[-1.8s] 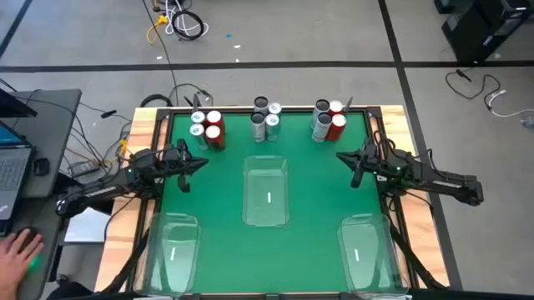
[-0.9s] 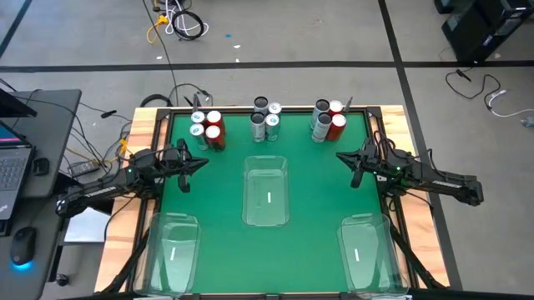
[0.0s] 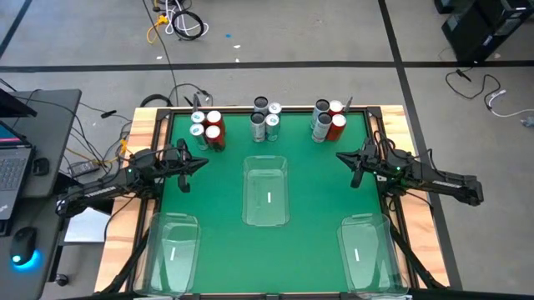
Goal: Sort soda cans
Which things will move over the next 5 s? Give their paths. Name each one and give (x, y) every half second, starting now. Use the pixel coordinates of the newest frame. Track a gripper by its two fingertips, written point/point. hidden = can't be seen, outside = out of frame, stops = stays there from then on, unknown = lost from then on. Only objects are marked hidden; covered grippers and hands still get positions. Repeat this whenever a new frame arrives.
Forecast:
clear plastic container: (370, 253) (370, 253) (370, 253) (370, 253) (370, 253) (370, 253) (370, 253) (370, 253) (370, 253) (365, 252) (359, 243)
robot's right gripper: (336, 155)/(336, 154) (336, 155)/(336, 154) (336, 155)/(336, 154) (336, 155)/(336, 154) (346, 141)/(346, 140) (338, 159)/(338, 157) (348, 198)/(348, 194) (353, 215)/(353, 208) (349, 220)/(348, 213) (346, 219)/(346, 215) (338, 202)/(338, 200)

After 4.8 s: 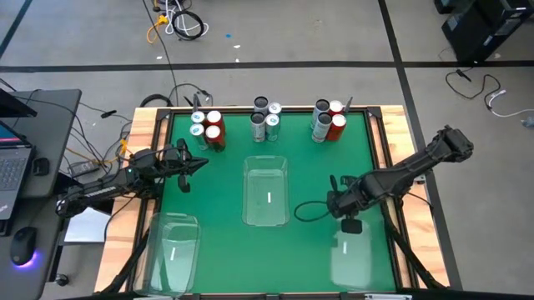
clear plastic container: (360, 250) (359, 233) (357, 220) (353, 212) (351, 207) stops
robot's right gripper: (341, 209)/(341, 209) (336, 193)/(335, 192) (333, 186)/(333, 181) (328, 179)/(330, 172) (323, 172)/(327, 161) (334, 135)/(345, 123) (335, 124)/(346, 114) (332, 128)/(343, 120) (330, 125)/(340, 117) (334, 128)/(347, 119) (329, 128)/(341, 118)

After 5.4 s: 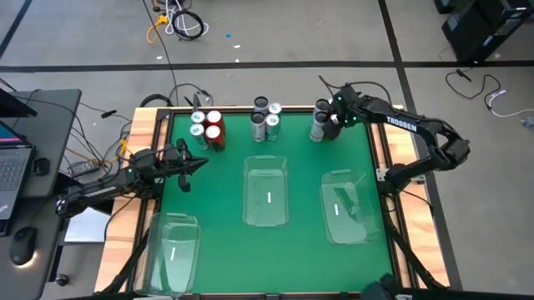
red soda can: (332, 127) (343, 127) (360, 152) (350, 178) (353, 201) (356, 224) (354, 226) (356, 226) stops
robot's right gripper: (329, 127)/(339, 119) (340, 128)/(352, 119) (356, 152)/(368, 144) (347, 180)/(359, 169) (349, 204)/(361, 192) (355, 223)/(368, 212) (351, 225)/(364, 216) (352, 231)/(369, 219) (351, 225)/(368, 211) (338, 154)/(355, 142) (336, 113)/(349, 105)

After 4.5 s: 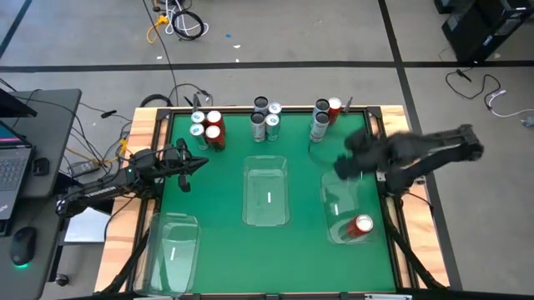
red soda can: (332, 111) (332, 111) (332, 111) (332, 111) (333, 110) (334, 108) (333, 110) (336, 109) (338, 107) (345, 120) (355, 142)
robot's right gripper: (338, 154)/(355, 142) (336, 113)/(349, 105) (331, 110)/(344, 104) (331, 111)/(344, 104) (330, 113)/(342, 107) (334, 110)/(347, 106) (330, 107)/(342, 102) (325, 108)/(337, 103) (330, 106)/(341, 102) (348, 107)/(360, 102) (354, 141)/(361, 133)

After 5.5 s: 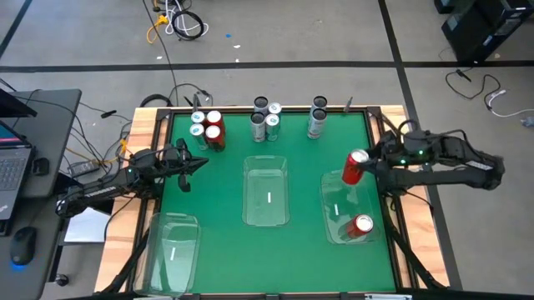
clear plastic container: (350, 207) (350, 207) (350, 207) (348, 196) (347, 188) stops
red soda can: (359, 226) (359, 226) (359, 226) (356, 216) (355, 208) stops
red soda can: (355, 167) (355, 176) (347, 177) (344, 170) (340, 167) (336, 174) (335, 177) (334, 178) (334, 180) (333, 181) (342, 182)
robot's right gripper: (355, 166)/(358, 156) (353, 176)/(356, 165) (345, 177)/(349, 166) (338, 165)/(345, 154) (336, 167)/(345, 158) (331, 175)/(340, 164) (334, 177)/(342, 165) (335, 180)/(342, 166) (336, 180)/(342, 167) (335, 183)/(342, 165) (343, 184)/(348, 170)

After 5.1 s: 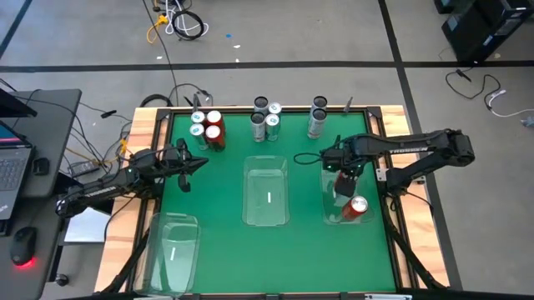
red soda can: (344, 182) (348, 182) (351, 183) (354, 184) stops
robot's left gripper: (209, 160)/(209, 161) (209, 160)/(209, 161) (209, 160)/(209, 161) (209, 160)/(209, 161) (208, 159)/(208, 160) (203, 152)/(203, 153) (219, 151)/(219, 151) (222, 144)/(224, 148) (213, 129)/(219, 138) (210, 128)/(216, 137) (204, 125)/(213, 136)
robot's right gripper: (346, 184)/(351, 170) (350, 185)/(356, 171) (355, 190)/(360, 176) (356, 191)/(362, 175) (340, 181)/(345, 166) (303, 164)/(305, 155) (292, 152)/(292, 152) (291, 158)/(291, 156) (290, 166)/(291, 163) stops

